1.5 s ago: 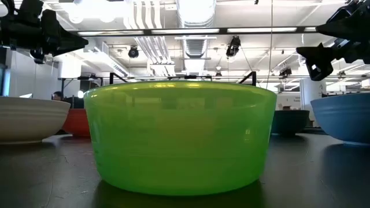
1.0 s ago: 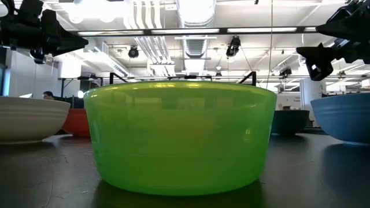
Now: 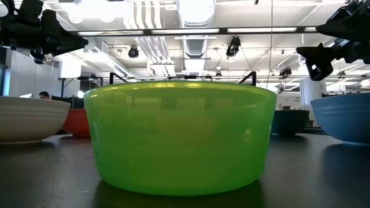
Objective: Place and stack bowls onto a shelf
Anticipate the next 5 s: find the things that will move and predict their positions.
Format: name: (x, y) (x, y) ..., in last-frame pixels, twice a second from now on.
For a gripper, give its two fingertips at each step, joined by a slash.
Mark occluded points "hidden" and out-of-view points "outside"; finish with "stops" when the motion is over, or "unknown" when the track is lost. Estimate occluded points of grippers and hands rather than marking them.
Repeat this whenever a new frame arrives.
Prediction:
robot's right gripper: (319, 36)/(301, 54) (319, 36)/(301, 54) (319, 36)/(301, 54) (319, 36)/(301, 54) (319, 36)/(301, 54) (319, 36)/(301, 54) (319, 36)/(301, 54) (319, 36)/(301, 54) (318, 37)/(300, 54) (303, 38)/(291, 54) (291, 25)/(285, 42)

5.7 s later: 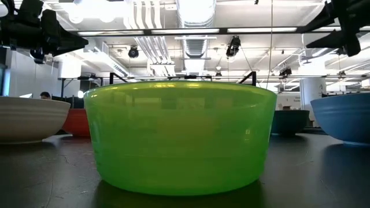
dark teal bowl: (285, 122) (285, 122) (285, 122) (285, 122) (285, 122) (285, 122) (284, 119) (281, 100) (277, 81) (263, 63) (234, 52)
robot's right gripper: (293, 38)/(299, 50) (285, 44)/(294, 51) (287, 54)/(297, 56) (284, 75)/(293, 77) (284, 94)/(290, 96) (288, 110)/(291, 110) (285, 118)/(287, 118) (286, 115)/(286, 115) (275, 91)/(275, 91) (251, 55)/(251, 55) (224, 45)/(224, 45)

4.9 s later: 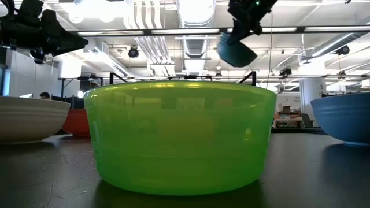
dark teal bowl: (236, 51) (222, 60) (222, 69) (221, 71) (219, 72) stops
blue bowl: (362, 118) (362, 118) (362, 118) (362, 118) (362, 118) (362, 118) (362, 118) (362, 118) (362, 118) (349, 109) (300, 76)
robot's right gripper: (226, 45)/(226, 45) (216, 53)/(216, 53) (217, 65)/(217, 65) (217, 64)/(218, 64) (220, 61)/(221, 60) (223, 30)/(226, 37) (272, 44)/(278, 51) (321, 55)/(328, 61) (358, 88)/(362, 91) outside (284, 39)/(284, 39)

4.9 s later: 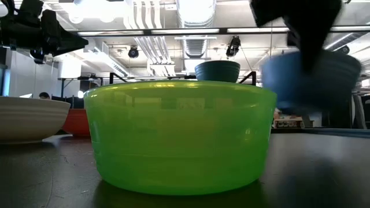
blue bowl: (310, 81) (270, 60) (229, 38) (222, 50) (219, 58) (219, 59) (220, 58) (225, 58) (225, 59) (224, 63) (223, 66)
robot's right gripper: (312, 57)/(312, 57) (231, 9)/(231, 9) (216, 32)/(216, 32) (211, 48)/(211, 48) (209, 54)/(209, 54) (213, 52)/(216, 53) (219, 53)/(221, 52) (223, 54)/(223, 54) (225, 55)/(225, 55) (225, 50)/(224, 49) (218, 23)/(218, 25)

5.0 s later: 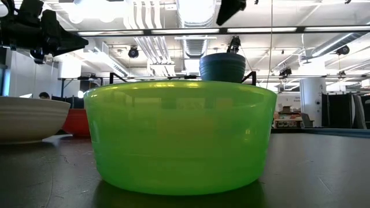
off-white bowl: (15, 120) (15, 120) (15, 120) (15, 120) (15, 120) (15, 120) (28, 98) (51, 61) (125, 17) (173, 0) (186, 0)
robot's left gripper: (85, 46)/(88, 43) (87, 39)/(89, 36) (86, 43)/(88, 39) (60, 75)/(61, 71) (39, 77)/(34, 69) (12, 109)/(10, 105) (8, 115)/(7, 115) (48, 25)/(48, 25) outside outside outside
robot's right gripper: (218, 23)/(218, 25) (212, 13)/(213, 16) (216, 15)/(217, 18) (219, 20)/(220, 23) (221, 23)/(221, 26) (223, 26)/(224, 29) (225, 32)/(225, 34) (225, 22)/(223, 25) outside outside outside

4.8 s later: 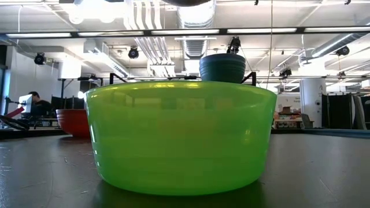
off-white bowl: (186, 0) hidden hidden hidden hidden (224, 19) (220, 18) (227, 40) (223, 53) (222, 55) (222, 57)
robot's left gripper: outside outside outside outside outside outside outside/(175, 1) (168, 0)/(173, 4) (166, 4)/(170, 8) (159, 13)/(163, 17) (122, 61)/(125, 66)
robot's right gripper: outside outside outside outside outside outside (219, 12)/(219, 12) (221, 37)/(221, 37) (218, 50)/(218, 50) (221, 49)/(221, 50) (221, 37)/(221, 37)

